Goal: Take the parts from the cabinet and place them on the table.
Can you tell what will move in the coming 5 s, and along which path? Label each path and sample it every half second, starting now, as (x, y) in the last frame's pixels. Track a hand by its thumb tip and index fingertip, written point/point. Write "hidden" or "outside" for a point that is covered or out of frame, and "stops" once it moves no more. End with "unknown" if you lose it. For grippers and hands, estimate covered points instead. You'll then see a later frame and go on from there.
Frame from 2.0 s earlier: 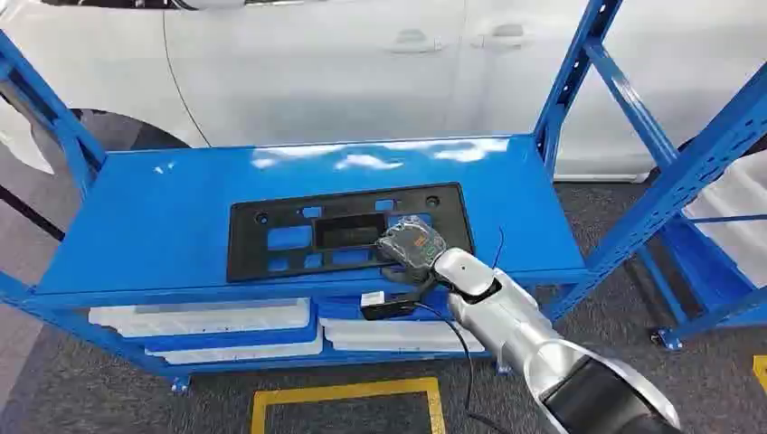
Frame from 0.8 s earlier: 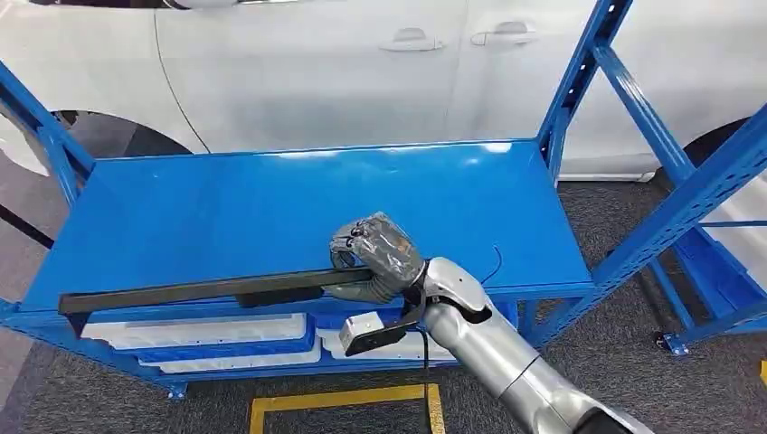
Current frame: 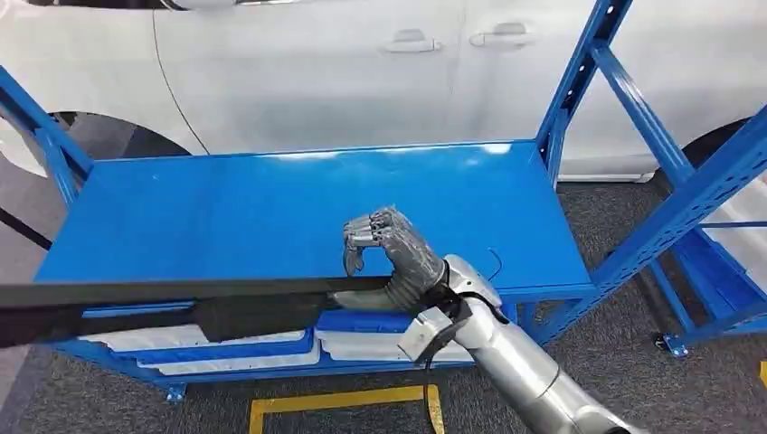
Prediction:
black plastic license plate bracket: (180, 308) (186, 354) (185, 360) (180, 333) (180, 318) (179, 310) (177, 302) (177, 302) (186, 285) (188, 275) (189, 265)
right robot hand: (332, 296)/(350, 273) (351, 318)/(364, 293) (383, 333)/(393, 310) (404, 336)/(404, 314) (403, 340)/(401, 316) (400, 346)/(399, 321) (399, 346)/(398, 321) (398, 348)/(397, 323) (400, 339)/(400, 315) (400, 333)/(399, 309) (400, 328)/(398, 304)

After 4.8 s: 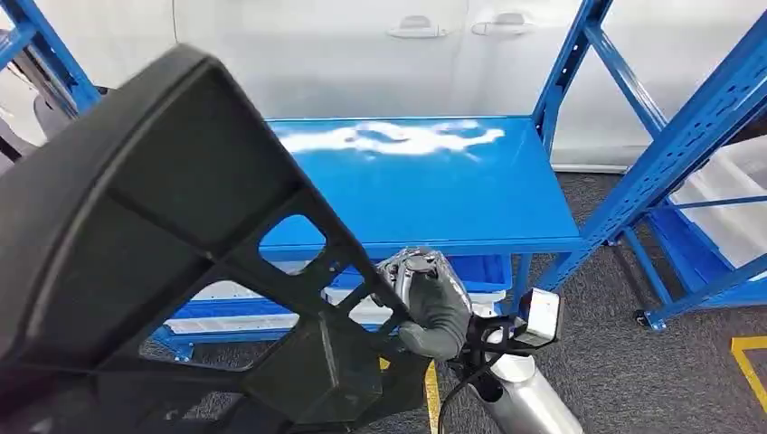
black plastic license plate bracket: (189, 269) (189, 260) (186, 240) (199, 224) (211, 208) (220, 197) (219, 198) (227, 197) (233, 196) (238, 193) (269, 196)
right robot hand: (400, 330)/(398, 306) (400, 326)/(398, 301) (397, 319)/(395, 293) (405, 309)/(400, 284) (414, 300)/(404, 276) (419, 294)/(406, 271) (418, 295)/(405, 272) (425, 299)/(411, 276) (430, 301)/(416, 278) (432, 296)/(419, 274) (444, 307)/(434, 283)

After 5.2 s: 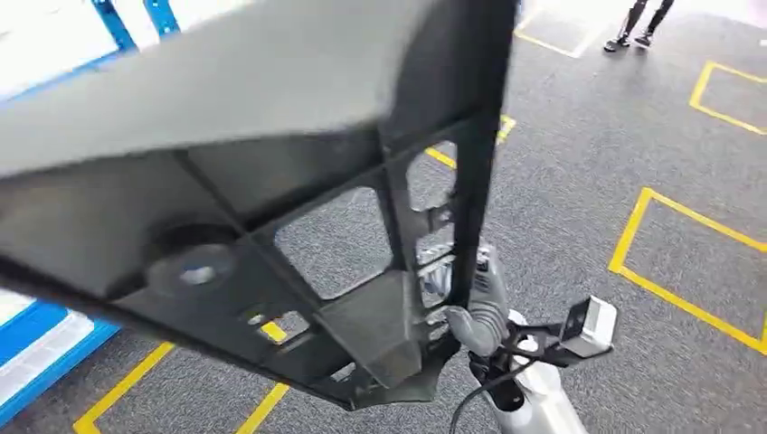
black plastic license plate bracket: (282, 198) (348, 244) (354, 259) (356, 242) (326, 221) (296, 199) (301, 203) (309, 209) (317, 204) (321, 198) (322, 201)
right robot hand: (449, 312)/(440, 288) (475, 343)/(468, 316) (474, 350)/(470, 322) (472, 341)/(467, 314) (463, 326)/(455, 300) (454, 310)/(443, 286) (456, 314)/(446, 290) (459, 319)/(449, 295) (463, 317)/(455, 293) stops

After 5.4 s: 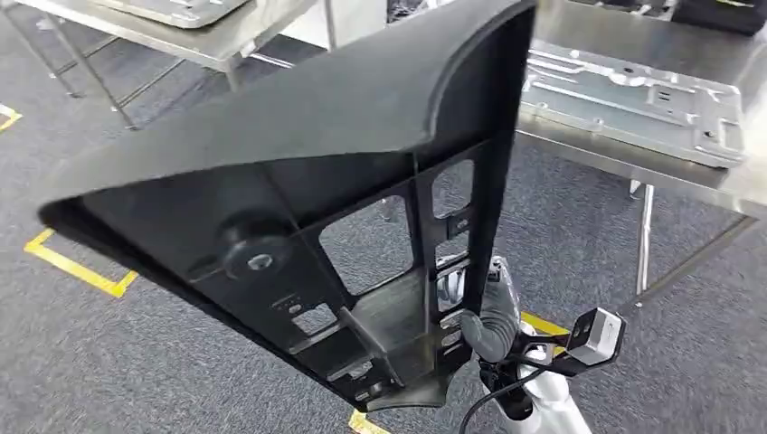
black plastic license plate bracket: (324, 204) (294, 174) (276, 162) (252, 168) (242, 168) stops
right robot hand: (464, 319)/(455, 295) (454, 296)/(445, 271) (446, 278)/(435, 254) (434, 277)/(423, 252) (428, 276)/(417, 251) stops

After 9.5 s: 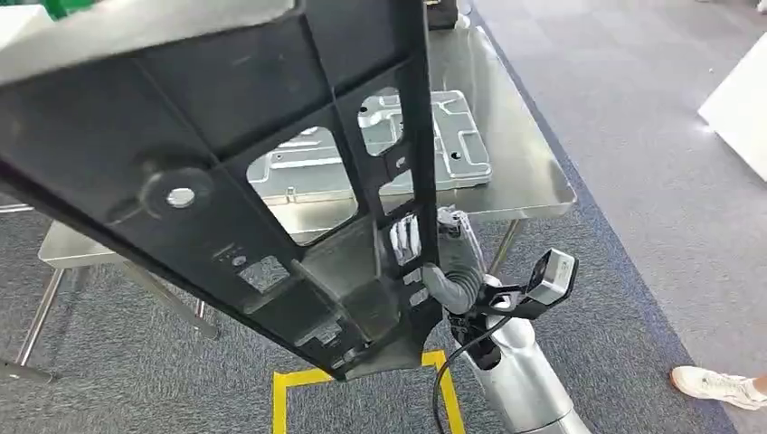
black plastic license plate bracket: (244, 164) (240, 161) (244, 165) (243, 168) (246, 170) (258, 163) (322, 117) (400, 80) (466, 66) (478, 88) (485, 120)
right robot hand: (425, 271)/(415, 246) (423, 269)/(412, 245) (425, 271)/(415, 247) (425, 272)/(414, 248) (428, 271)/(417, 247) (433, 257)/(425, 234) (458, 177)/(463, 157) (488, 101)/(503, 87) (519, 57)/(536, 44) (532, 76)/(538, 55) (527, 106)/(525, 86)

